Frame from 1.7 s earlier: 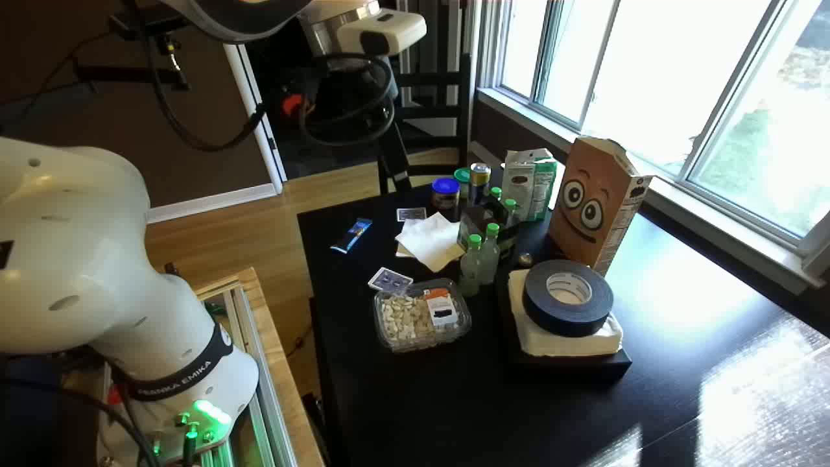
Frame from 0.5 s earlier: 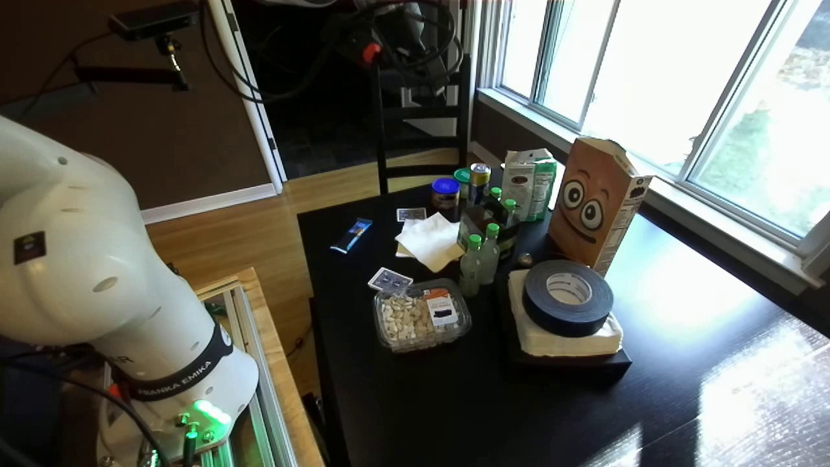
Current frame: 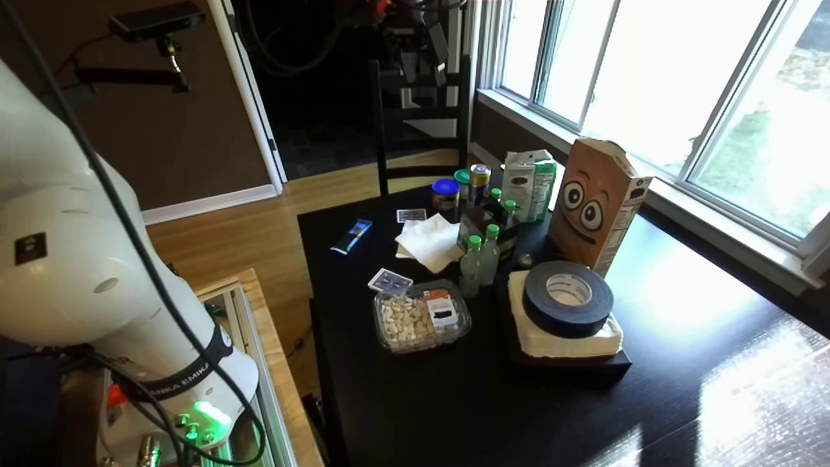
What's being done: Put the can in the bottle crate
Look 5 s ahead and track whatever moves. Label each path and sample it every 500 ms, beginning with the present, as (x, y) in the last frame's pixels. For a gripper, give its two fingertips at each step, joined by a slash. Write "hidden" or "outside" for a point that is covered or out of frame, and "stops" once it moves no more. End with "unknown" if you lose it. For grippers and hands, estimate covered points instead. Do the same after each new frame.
gripper: (442, 82)/(415, 80) (449, 85)/(423, 85) (411, 88)/(391, 87) (419, 126)/(403, 116) (447, 154)/(435, 143) (451, 162)/(445, 149) (460, 170)/(462, 155) (478, 174)/(479, 159) (475, 177)/(476, 163) (475, 183)/(477, 169) (479, 184)/(481, 174)

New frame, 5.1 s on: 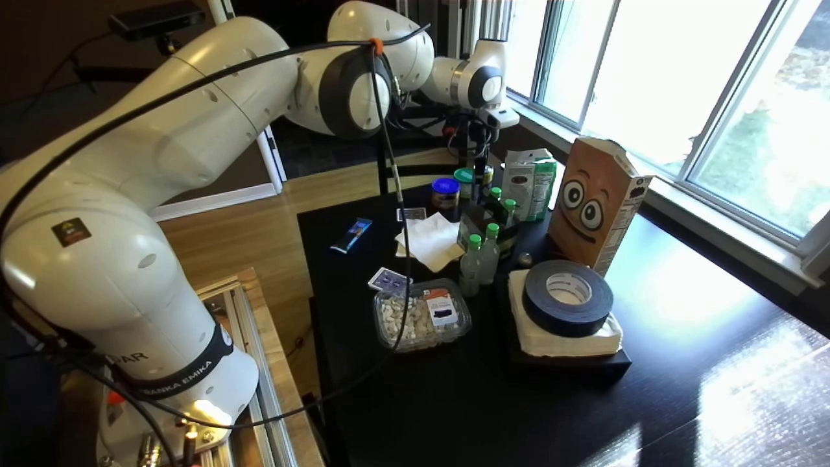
slim yellow and dark can: (481, 189) (493, 177) (500, 166) (500, 157) (500, 148) (502, 140) (503, 134) (504, 127) (499, 142) (492, 162) (479, 180)
gripper: (479, 184)/(481, 174) (487, 179)/(489, 170) (505, 154)/(505, 144) (511, 142)/(511, 130) (507, 139)/(506, 126) (524, 123)/(522, 108) (540, 96)/(531, 79) (514, 120)/(500, 104) (514, 129)/(499, 114) (498, 156)/(482, 143) (479, 172)/(464, 161)

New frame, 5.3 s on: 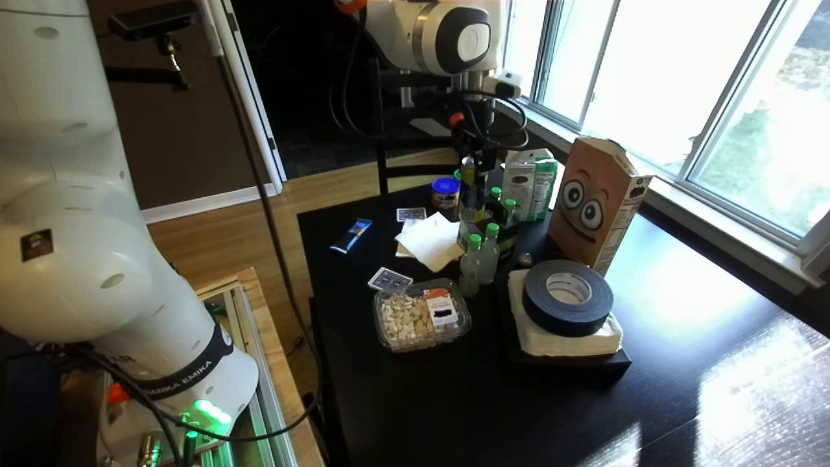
slim yellow and dark can: (472, 189) (483, 196) (489, 192) (485, 193) (488, 195) (482, 195) (489, 198) (489, 198) (480, 198) (471, 210) (464, 222)
green-capped bottle: (504, 230) (505, 230) (506, 228) (505, 229) (506, 229) (503, 230) (507, 228) (507, 228) (501, 228) (491, 229) (482, 233)
gripper: (480, 183)/(466, 173) (489, 191)/(478, 179) (496, 187)/(484, 175) (488, 186)/(477, 174) (494, 190)/(483, 178) (487, 188)/(475, 177) (495, 191)/(484, 181) (496, 192)/(484, 182) (484, 187)/(473, 177) (475, 208)/(465, 197) (467, 222)/(459, 208)

